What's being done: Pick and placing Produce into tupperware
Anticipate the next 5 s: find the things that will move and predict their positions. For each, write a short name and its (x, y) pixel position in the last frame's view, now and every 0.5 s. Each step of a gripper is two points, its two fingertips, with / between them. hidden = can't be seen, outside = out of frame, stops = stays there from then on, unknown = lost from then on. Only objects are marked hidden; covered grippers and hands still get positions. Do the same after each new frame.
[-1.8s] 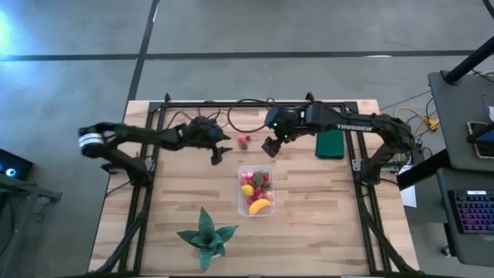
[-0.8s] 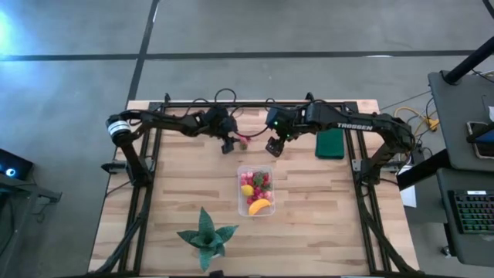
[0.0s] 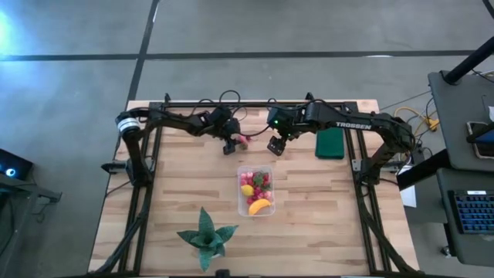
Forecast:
pink round fruit: (242, 139) (242, 139) (241, 140) (241, 147) (247, 171) (252, 181) (254, 184) stops
robot's left gripper: (241, 133)/(242, 142) (242, 136)/(243, 141) (239, 139)/(240, 144) (244, 136)/(244, 141) (251, 172)/(251, 177) (250, 177)/(253, 183) (239, 171)/(244, 181) (216, 160)/(221, 169) (203, 163)/(208, 172) stops
robot's right gripper: (273, 142)/(281, 131) (273, 142)/(281, 131) (273, 142)/(281, 131) (273, 141)/(281, 130) (281, 129)/(289, 118) (293, 134)/(301, 123) (278, 142)/(284, 132) (261, 140)/(265, 130) (254, 139)/(256, 129) stops

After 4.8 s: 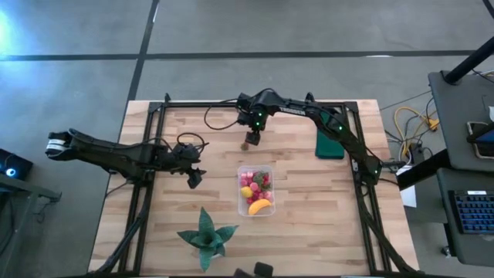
robot's left gripper: (201, 162)/(206, 171) (202, 162)/(206, 171) (211, 157)/(215, 167) (234, 142)/(239, 151) (248, 141)/(252, 149) (248, 132)/(253, 140) (245, 130)/(250, 138) (249, 134)/(251, 139) (248, 137)/(250, 141) (250, 137)/(250, 139) (244, 154)/(244, 156)
robot's right gripper: (251, 141)/(254, 133) (252, 140)/(254, 131) (250, 139)/(253, 131) (267, 112)/(272, 101) (290, 111)/(297, 100) (291, 112)/(298, 102) (291, 111)/(298, 102) (291, 111)/(297, 102) (292, 110)/(299, 101) (292, 111)/(298, 102) (293, 119)/(299, 110)

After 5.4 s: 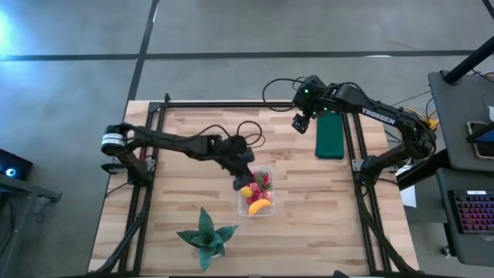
robot's left gripper: (255, 177)/(255, 180) (247, 177)/(250, 185) (221, 160)/(227, 168) (215, 155)/(218, 165) (211, 150)/(213, 160) (201, 141)/(205, 149) (190, 142)/(194, 148) (187, 145)/(191, 150) (187, 146)/(190, 149) (191, 158)/(193, 161) (190, 141)/(191, 146)
robot's right gripper: (294, 120)/(299, 111) (285, 129)/(289, 118) (259, 147)/(260, 137) (243, 143)/(246, 133) (242, 142)/(245, 132) (241, 141)/(245, 131) (244, 149)/(245, 137) (244, 155)/(243, 143) (244, 159)/(241, 147) stops

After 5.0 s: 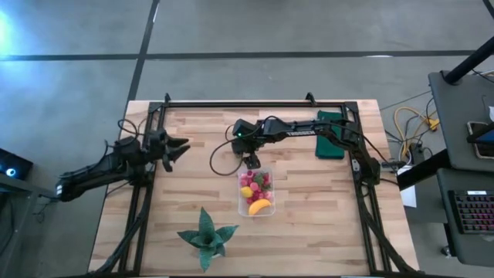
robot's left gripper: (190, 141)/(191, 146) (195, 150)/(196, 155) (195, 150)/(196, 154) (196, 150)/(196, 155) (196, 151)/(197, 155) (196, 152)/(197, 156) stops
robot's right gripper: (241, 160)/(239, 147) (241, 159)/(238, 147) (242, 150)/(242, 139) (239, 154)/(245, 146) (231, 155)/(239, 148) (233, 153)/(242, 146) stops

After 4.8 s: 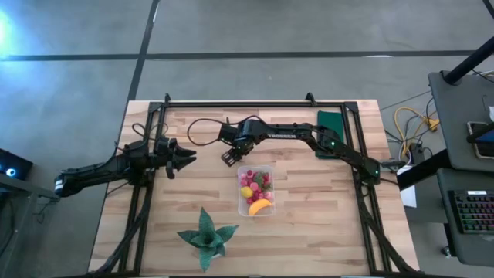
robot's right gripper: (236, 157)/(241, 153) (236, 149)/(241, 145) (255, 150)/(259, 146) (257, 181)/(261, 173) (252, 180)/(259, 169) (237, 178)/(241, 167) (263, 159)/(266, 152) (301, 155)/(299, 148) (324, 165)/(320, 157) (316, 172)/(317, 165) (318, 168)/(319, 162)

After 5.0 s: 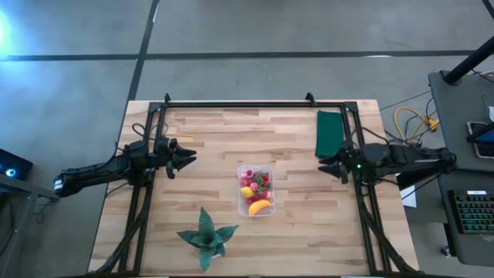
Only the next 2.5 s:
robot's right gripper: (318, 168)/(319, 162) (324, 162)/(323, 156) (334, 154)/(331, 149) (342, 148)/(338, 143) (320, 165)/(321, 159) (314, 174)/(316, 168)

